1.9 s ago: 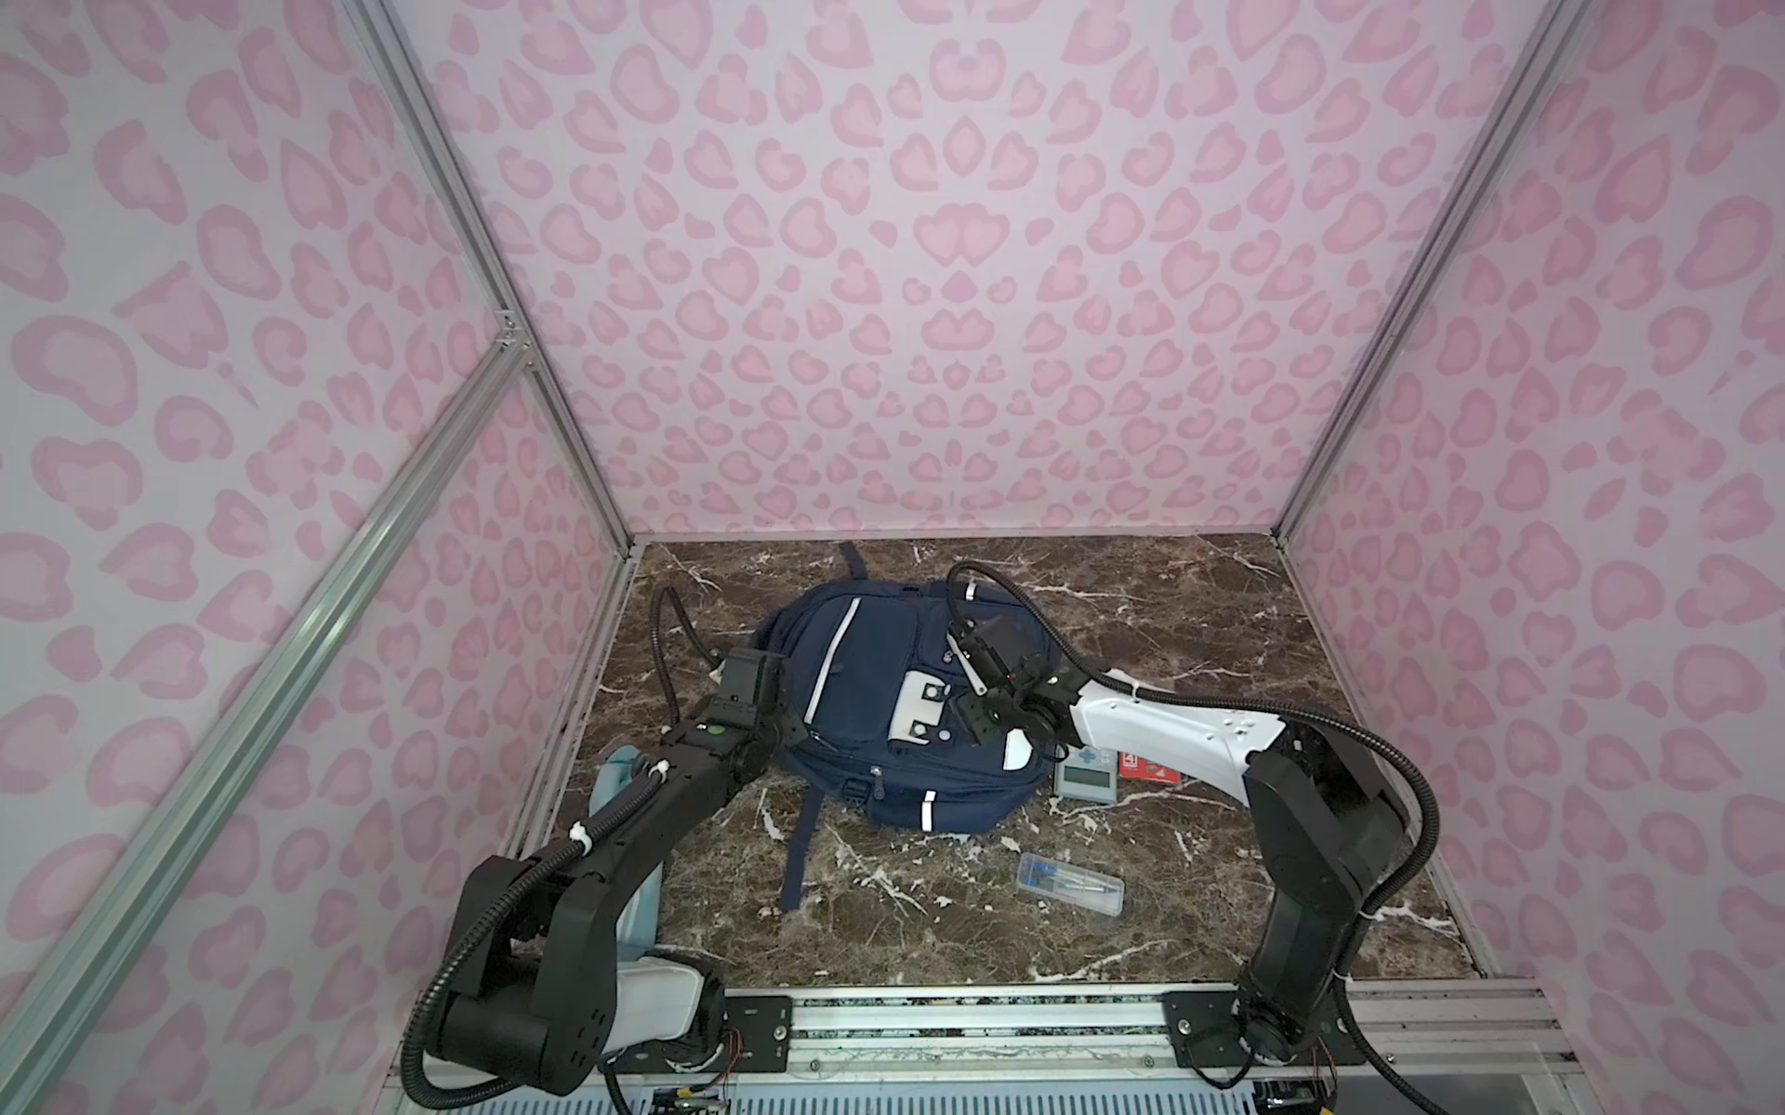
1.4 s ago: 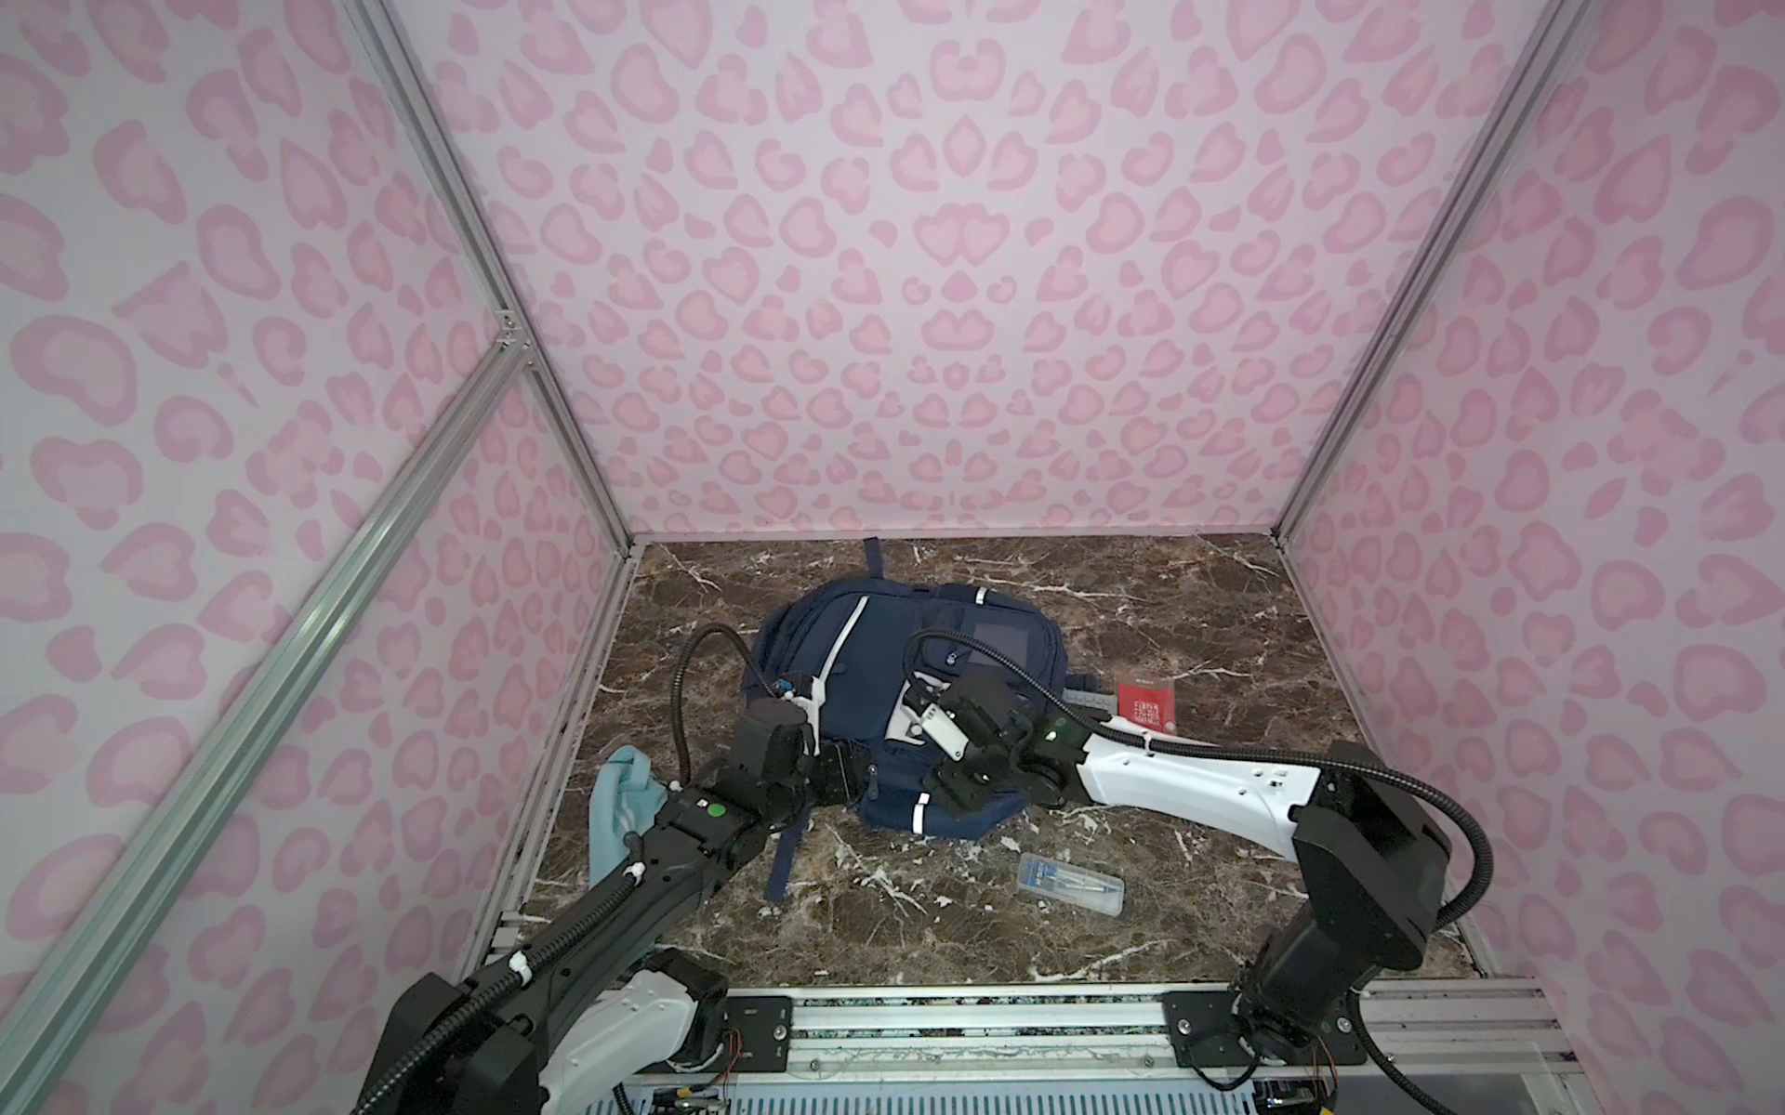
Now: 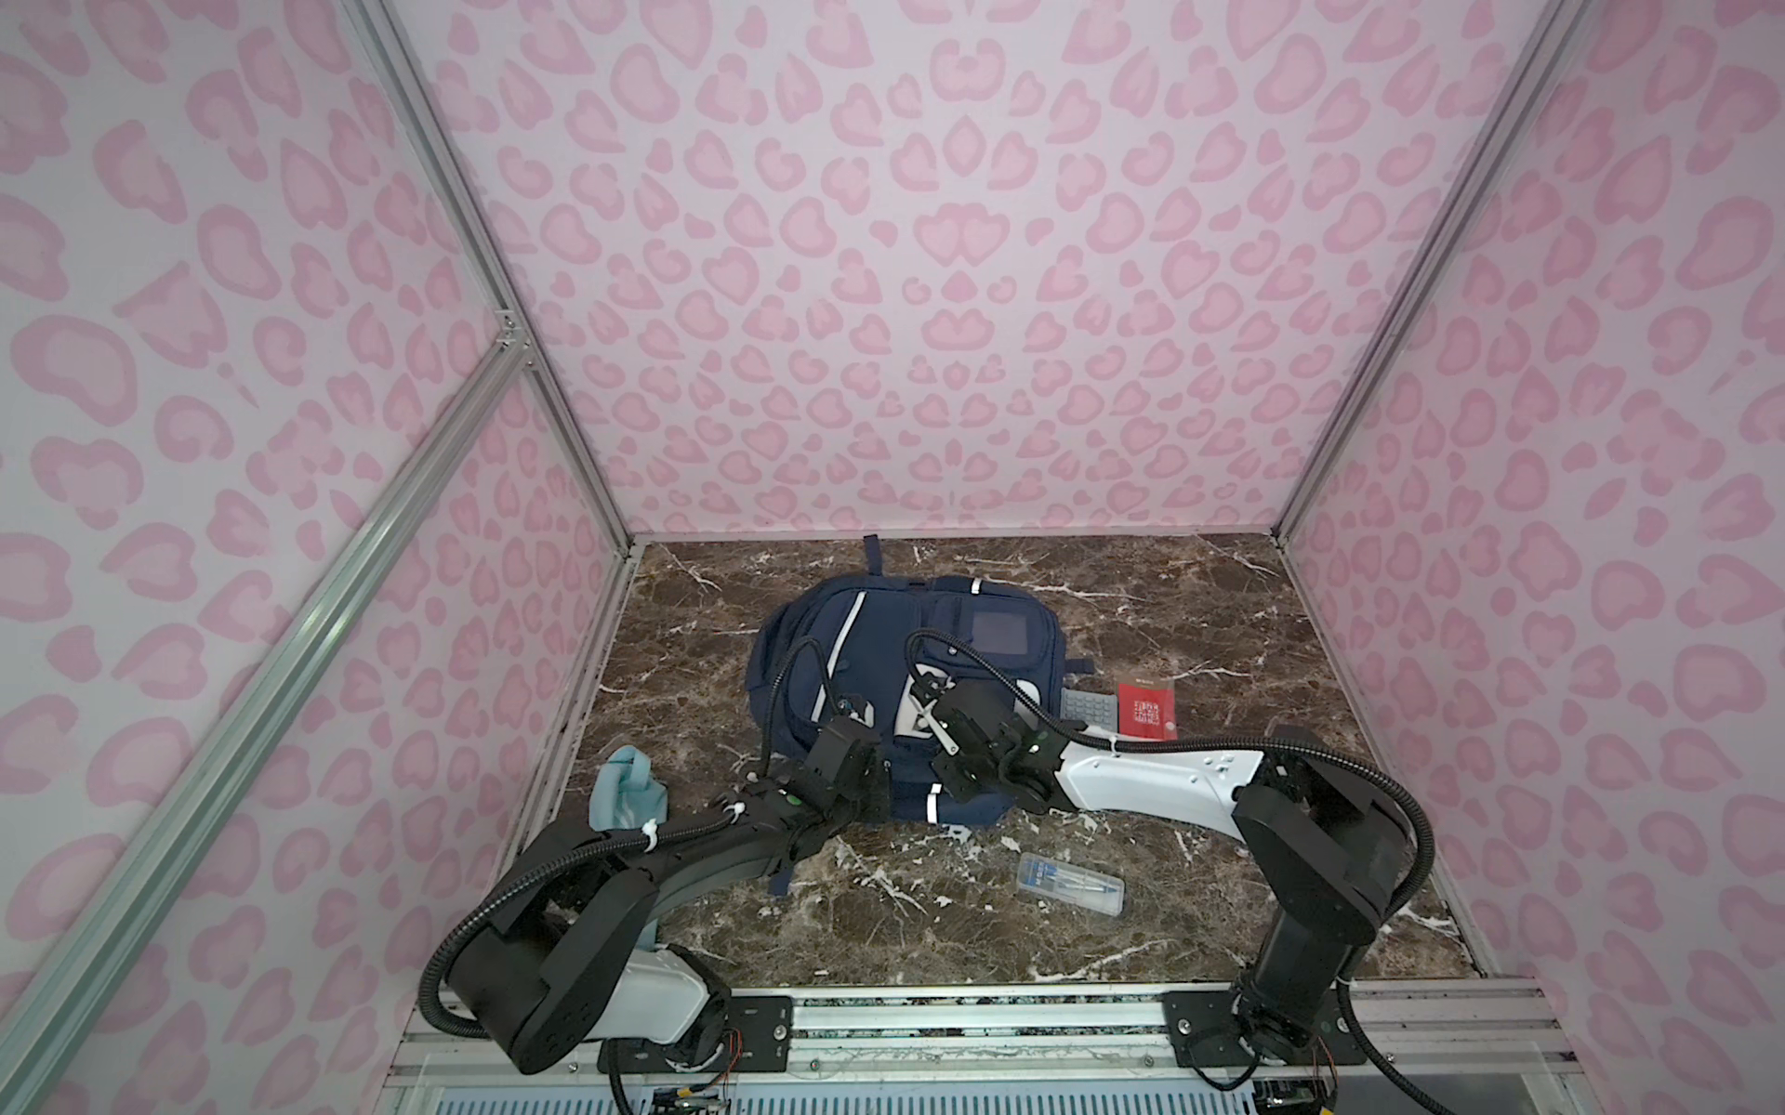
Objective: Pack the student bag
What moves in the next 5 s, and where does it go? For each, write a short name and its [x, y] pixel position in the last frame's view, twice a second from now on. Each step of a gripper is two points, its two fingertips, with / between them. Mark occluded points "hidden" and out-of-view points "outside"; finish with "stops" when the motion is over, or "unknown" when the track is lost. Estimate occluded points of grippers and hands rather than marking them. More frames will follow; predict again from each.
navy blue backpack: [906, 697] [909, 695] [909, 690] [905, 697] [910, 693] [924, 670] [949, 658] [914, 667] [894, 670] stops
robot's left gripper: [873, 779]/[888, 779] [892, 773]/[893, 773] [866, 756]/[868, 756] [872, 755]/[874, 755] [856, 750]/[858, 750] [836, 740]/[837, 739] [884, 764]/[885, 764] [902, 747]/[903, 747] [826, 745]/[834, 742] [815, 761]/[819, 760] [824, 740]/[850, 731]
robot's right gripper: [941, 753]/[951, 745] [941, 753]/[950, 747] [953, 732]/[956, 731] [911, 773]/[941, 739] [928, 741]/[929, 740] [976, 703]/[976, 702] [973, 713]/[1004, 686] [949, 705]/[992, 676] [909, 760]/[944, 713] [903, 736]/[907, 729] [918, 717]/[920, 715]

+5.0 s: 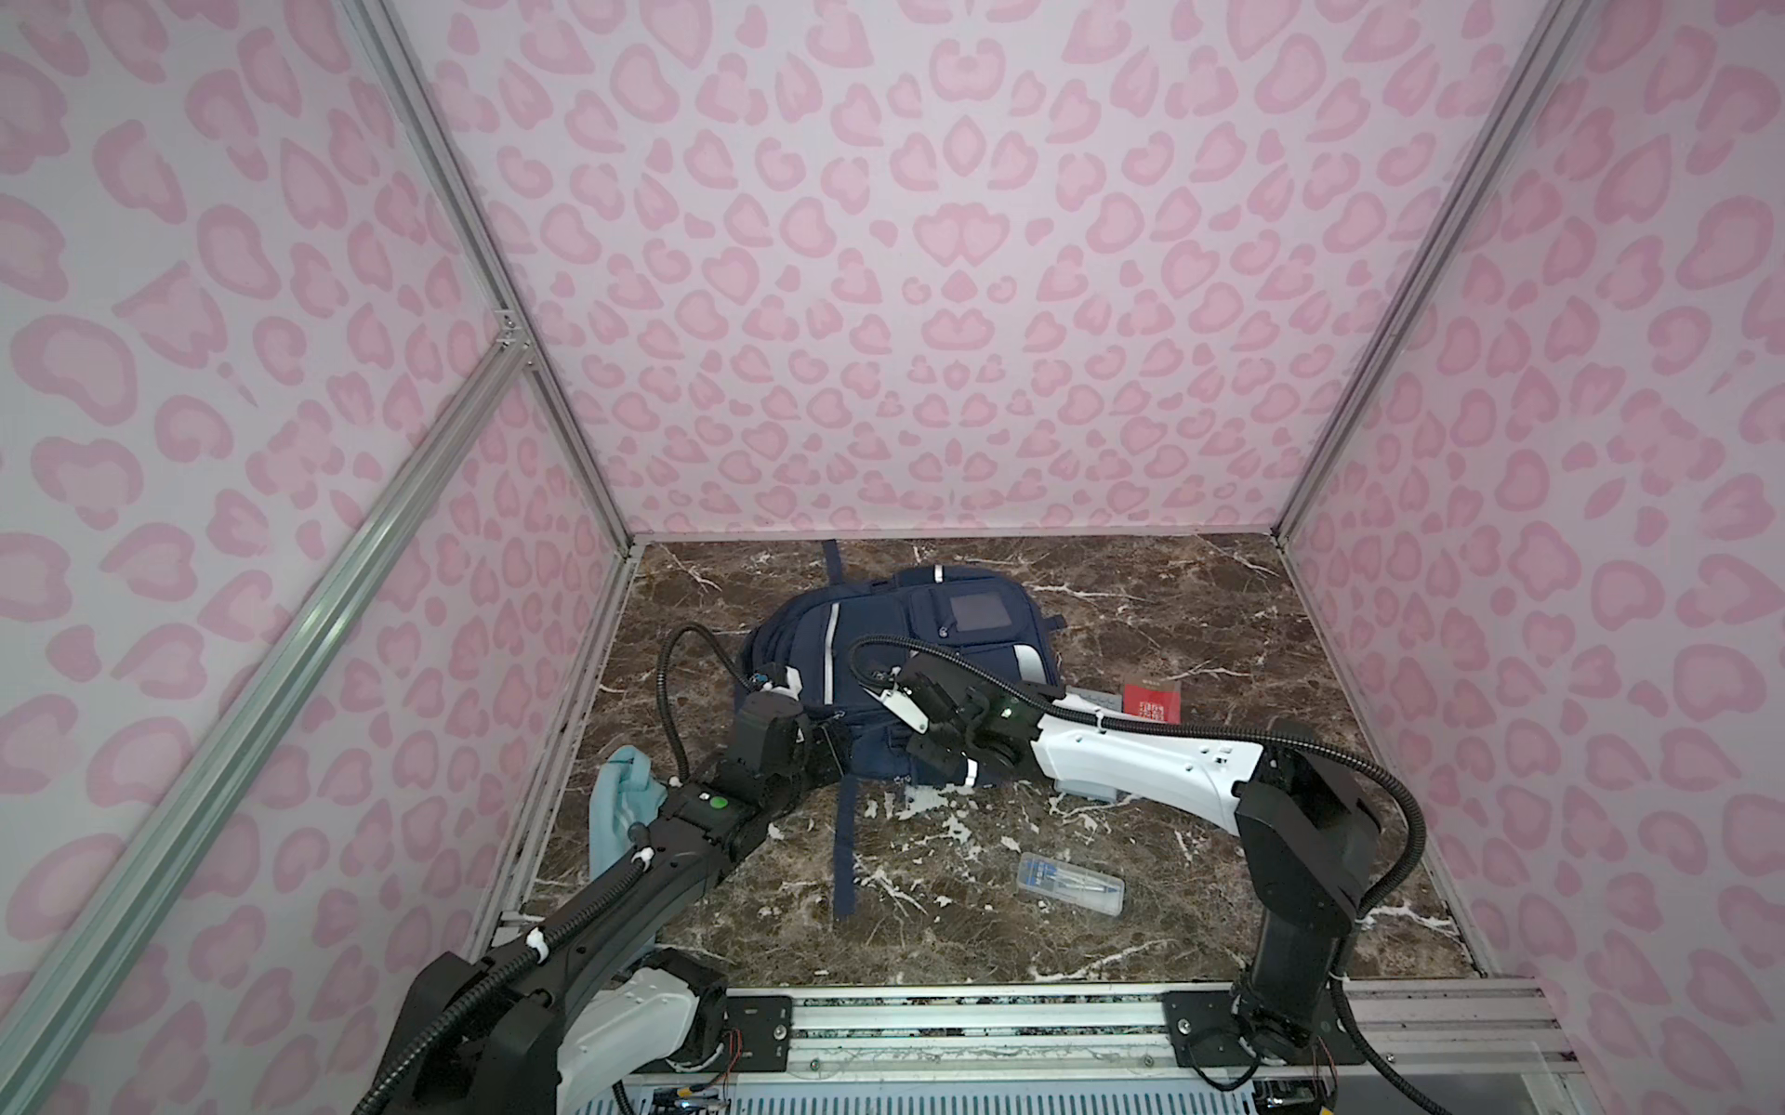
robot's left gripper: [824, 740]/[850, 731] [846, 747]/[874, 734] [847, 750]/[847, 750] [798, 739]/[800, 738] [834, 759]/[837, 759] [838, 770]/[840, 769] [799, 742]/[801, 741] [889, 784]/[891, 784] [899, 780]/[901, 779] [791, 761]/[794, 759] [863, 775]/[865, 775]
robot's right gripper: [918, 717]/[920, 715] [917, 726]/[919, 724] [918, 732]/[920, 729] [943, 722]/[945, 720] [915, 760]/[952, 695] [880, 747]/[884, 739] [912, 718]/[913, 714] [937, 742]/[968, 687] [917, 757]/[918, 752] [960, 725]/[960, 724] [941, 731]/[975, 681]

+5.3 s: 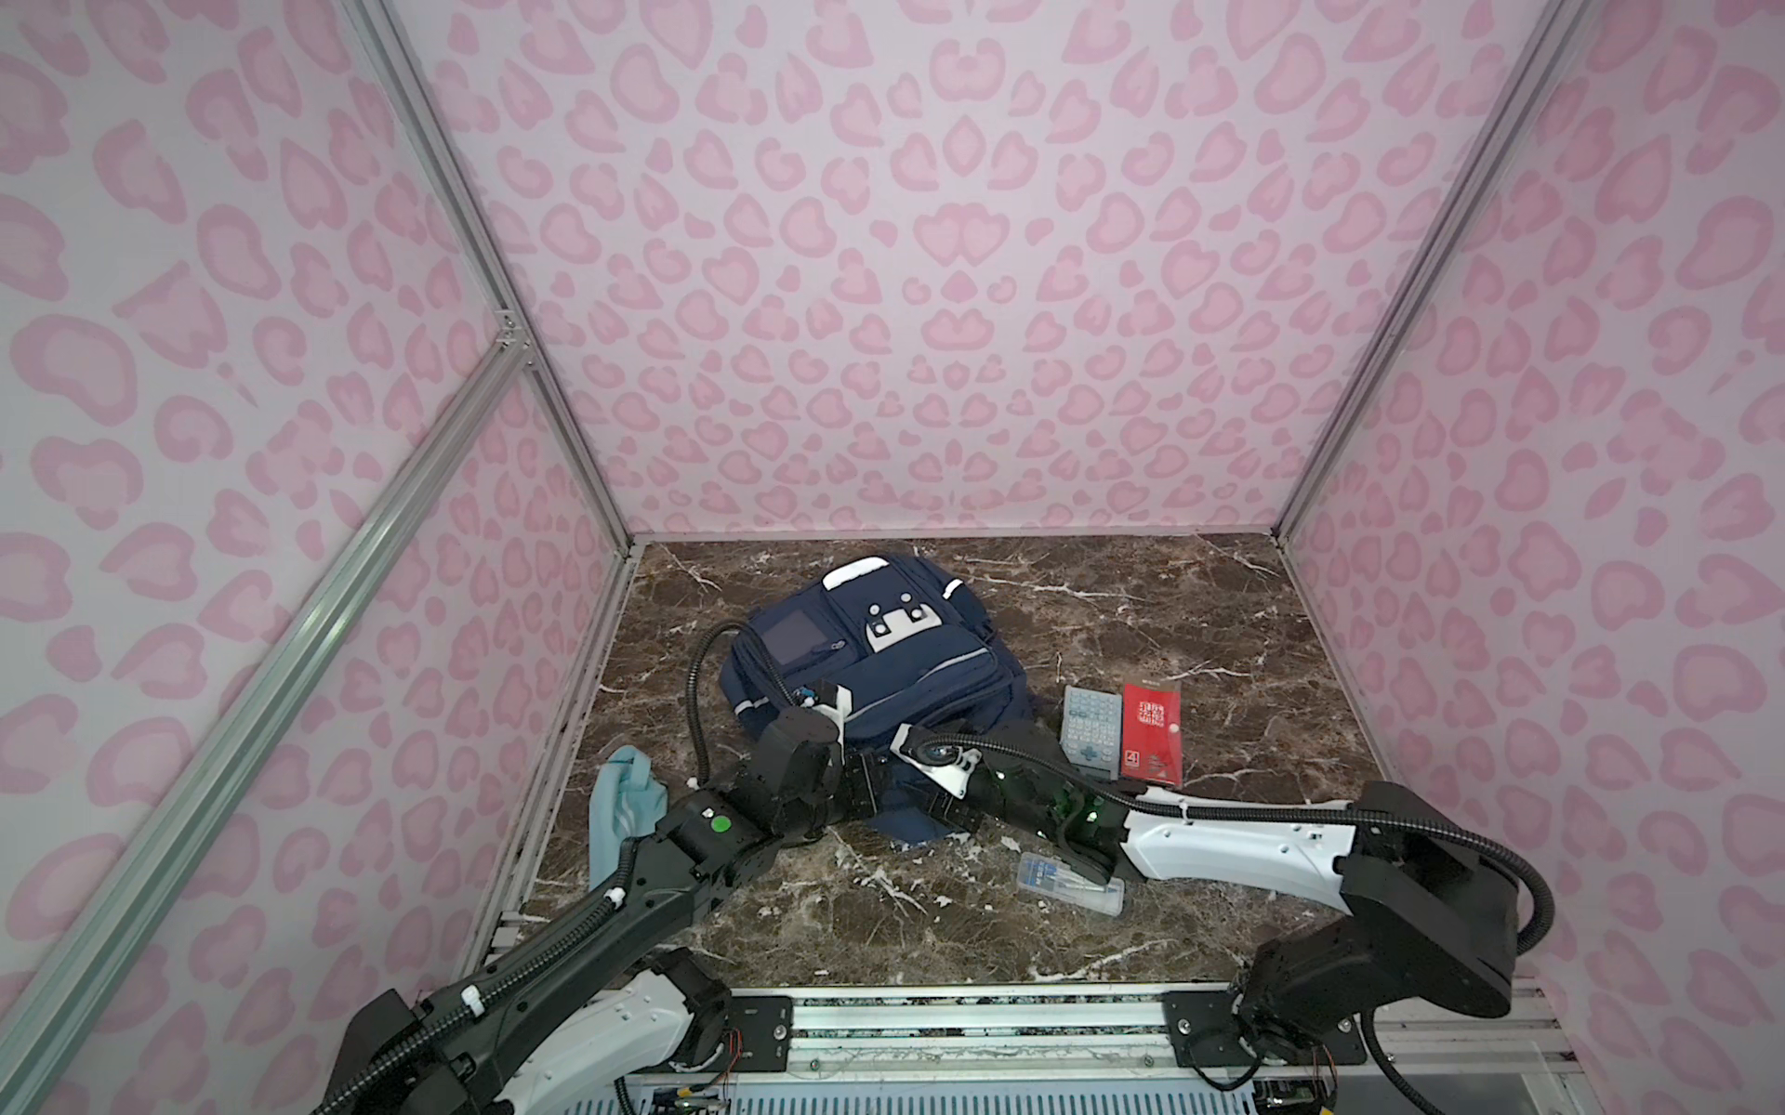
red flat packet: [1149, 733] [1149, 733] [1149, 733] [1149, 733] [1149, 733] [1149, 733] [1148, 733] [1146, 733] [1141, 731] [1148, 718] [1152, 695]
robot's left gripper: [889, 772]/[891, 771] [829, 750]/[832, 749] [782, 735]/[786, 733] [766, 716]/[834, 701] [990, 710]/[1041, 725] [1131, 738]/[1153, 745] [1128, 670]/[1161, 678] [1123, 691]/[1157, 700] [1133, 692]/[1162, 695] [1121, 673]/[1172, 678] [962, 654]/[1009, 665]
robot's right gripper: [900, 784]/[923, 735] [926, 750]/[926, 750] [951, 748]/[951, 748] [952, 753]/[1000, 697] [1113, 664]/[1174, 671] [1163, 704]/[1199, 720] [1161, 707]/[1189, 722] [1150, 705]/[1171, 717] [1154, 714]/[1162, 720] [1178, 687]/[1178, 687] [1155, 677]/[1155, 678]

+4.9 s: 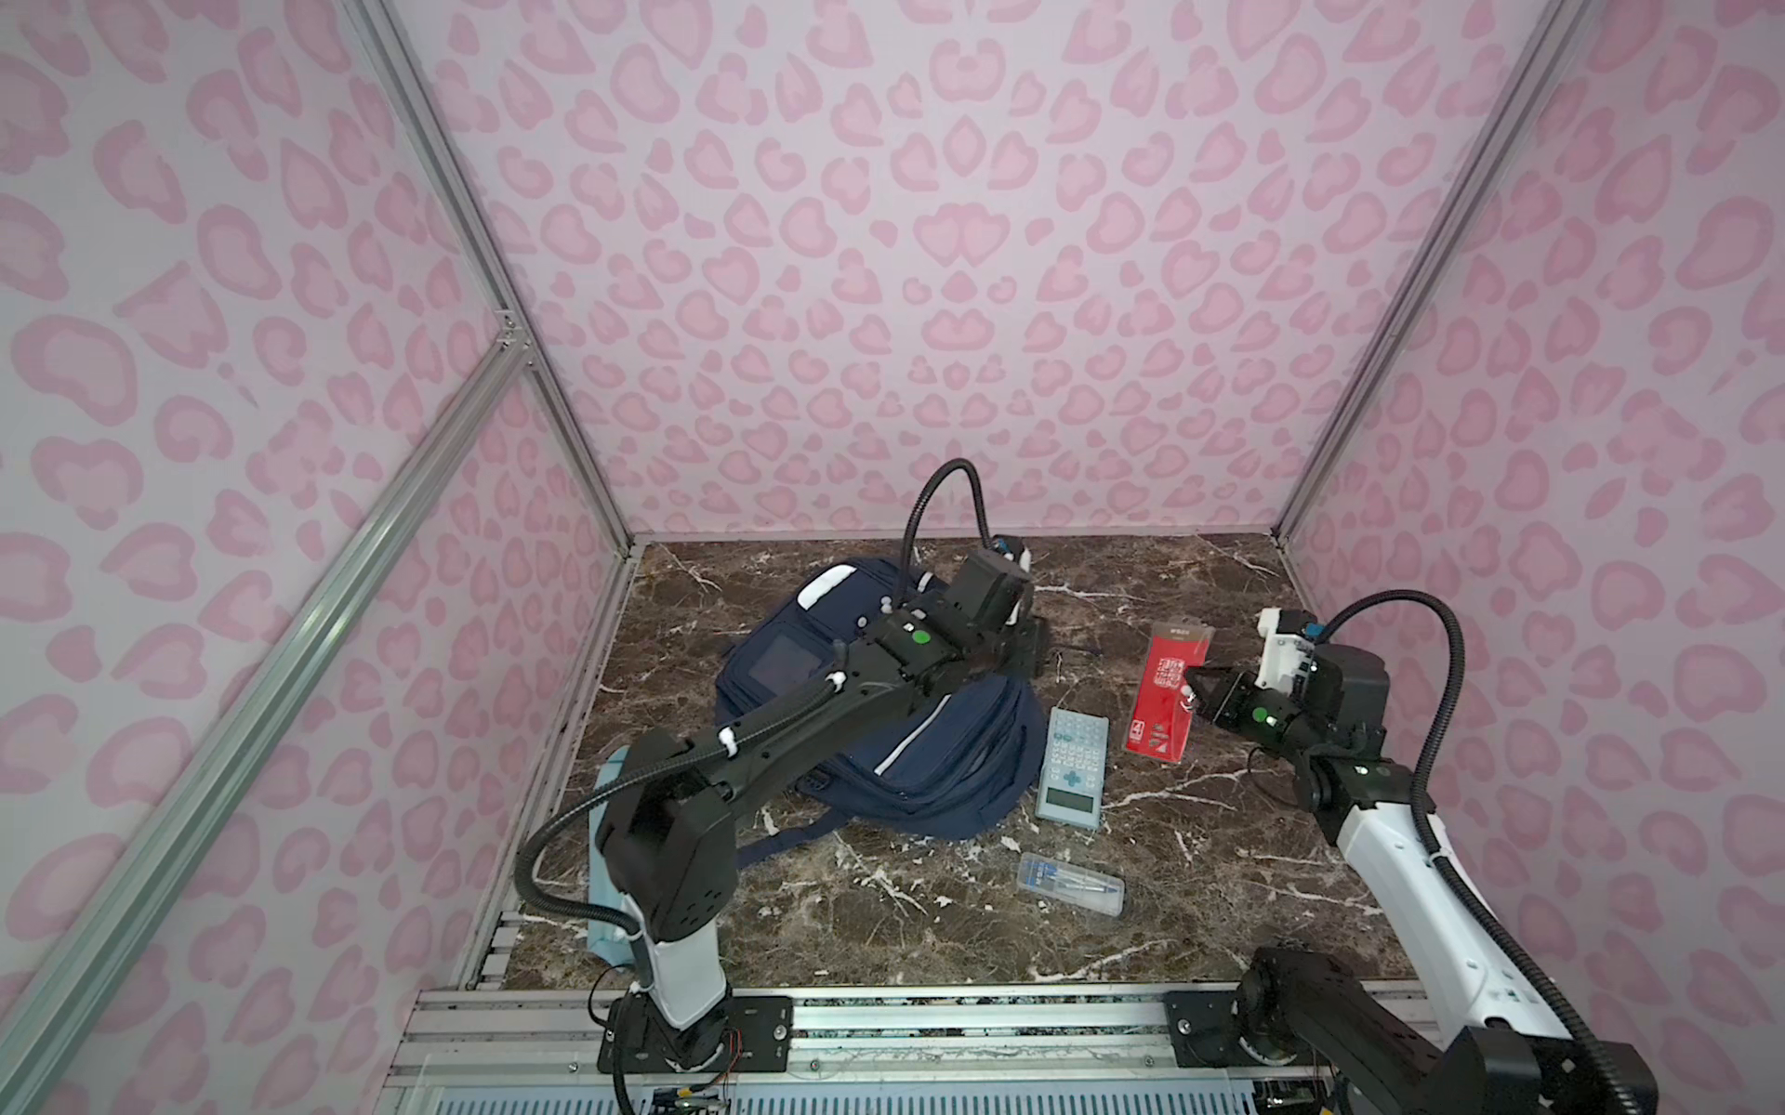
red flat packet: [1166, 691] [1098, 712] [1057, 725] hidden hidden hidden hidden hidden hidden hidden hidden
robot's left gripper: [1008, 628]/[1052, 637] [918, 723]/[970, 746] [937, 684]/[939, 686] [909, 646]/[912, 647] [904, 663]/[907, 664] [929, 710]/[931, 710] [929, 718]/[931, 718] [923, 713]/[926, 713] [916, 701]/[919, 701] [904, 685]/[907, 685] [902, 673]/[905, 673]
robot's right gripper: [1185, 670]/[1185, 670] [1094, 693]/[1094, 693] [1049, 705]/[1049, 705] [918, 669]/[918, 669] [931, 689]/[960, 698] [1042, 771]/[1106, 757] [1052, 883]/[1110, 864] [1039, 920]/[1075, 897] [1035, 895]/[1059, 882] [945, 750]/[968, 743] [880, 697]/[918, 697]

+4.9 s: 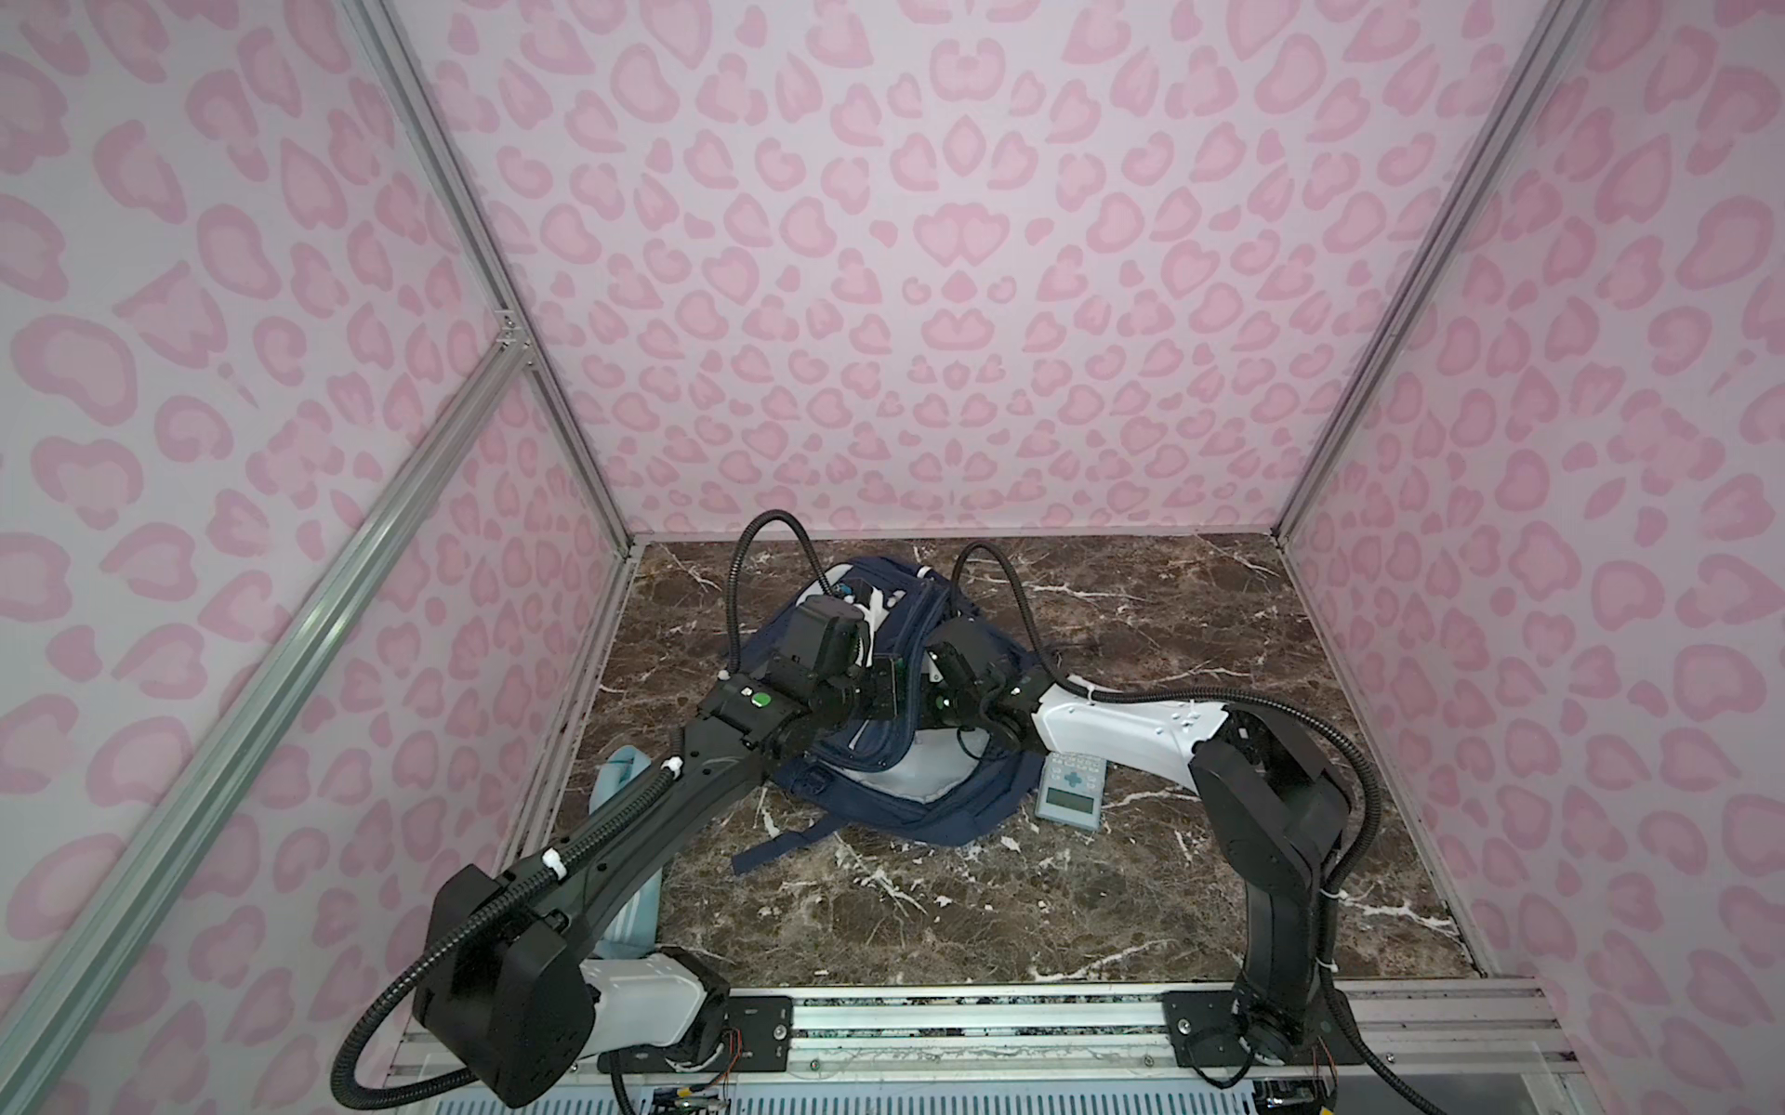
light blue pencil pouch: [625, 853] [625, 853] [625, 853] [625, 853] [637, 848] [667, 753] [802, 698] [896, 688] [1035, 666] [1091, 683] [1016, 700]
robot's left gripper: [901, 676]/[904, 676] [903, 676]/[905, 676] [798, 689]/[868, 676] [606, 817]/[666, 760] [613, 855]/[647, 814] [647, 745]/[648, 744] [838, 691]/[839, 690] [866, 702]/[875, 700] [884, 703]/[947, 710] [953, 724]/[974, 732] [939, 671]/[942, 672]
robot's right gripper: [886, 700]/[920, 699] [918, 725]/[950, 725] [900, 782]/[962, 762] [864, 801]/[922, 768] [893, 774]/[939, 753] [877, 763]/[916, 743] [852, 733]/[881, 714] [894, 717]/[896, 717] [1044, 680]/[1047, 680] [1104, 705]/[1107, 706] [1023, 721]/[1025, 722]

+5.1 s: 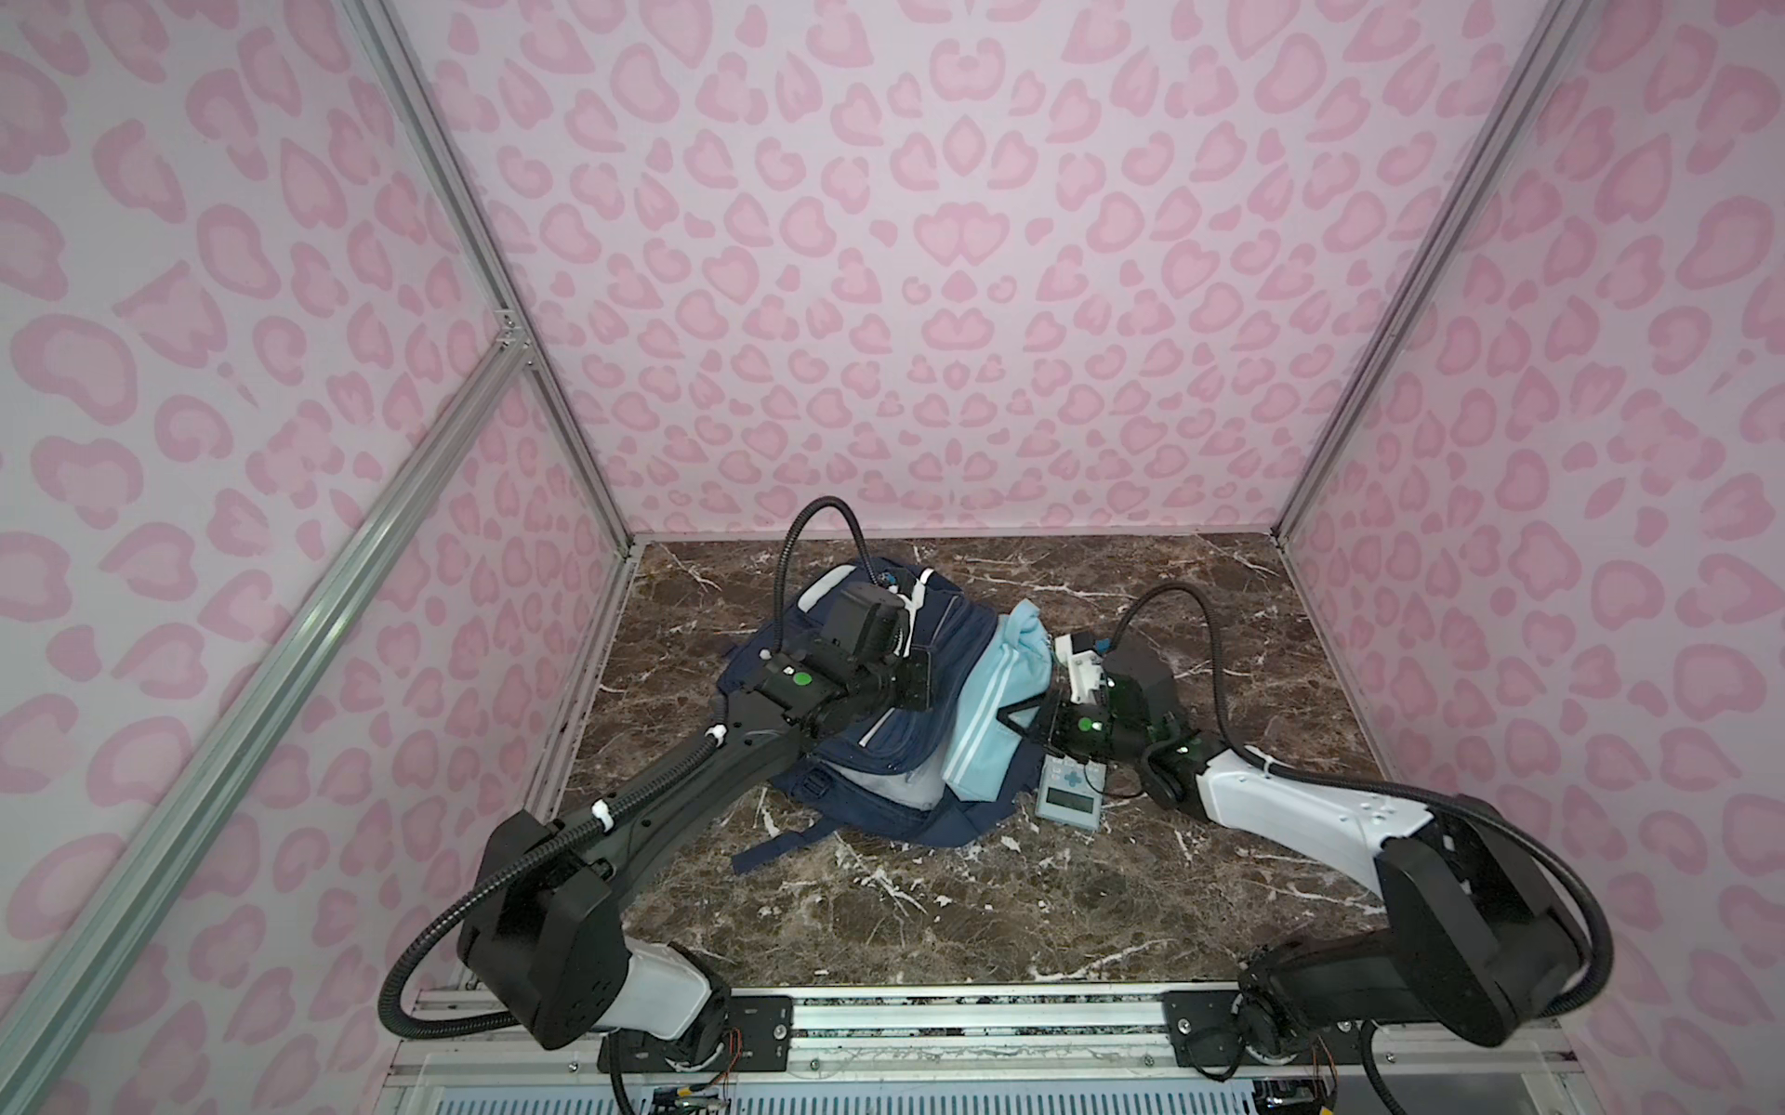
robot's left gripper: [935, 667]/[937, 668] [932, 661]/[935, 661] [935, 669]/[937, 669] [937, 710]/[985, 712] [802, 718]/[848, 697] [783, 743]/[810, 720] [798, 721]/[801, 720] [801, 734]/[803, 732] [809, 748]/[810, 746] stops
robot's right gripper: [998, 716]/[1000, 717] [882, 665]/[884, 668] [943, 693]/[956, 705] [984, 742]/[1017, 744] [882, 808]/[925, 791] [812, 814]/[835, 803] [818, 772]/[837, 763] [804, 772]/[822, 761] [828, 784]/[834, 780] [829, 812]/[849, 802] [832, 812]/[852, 803]

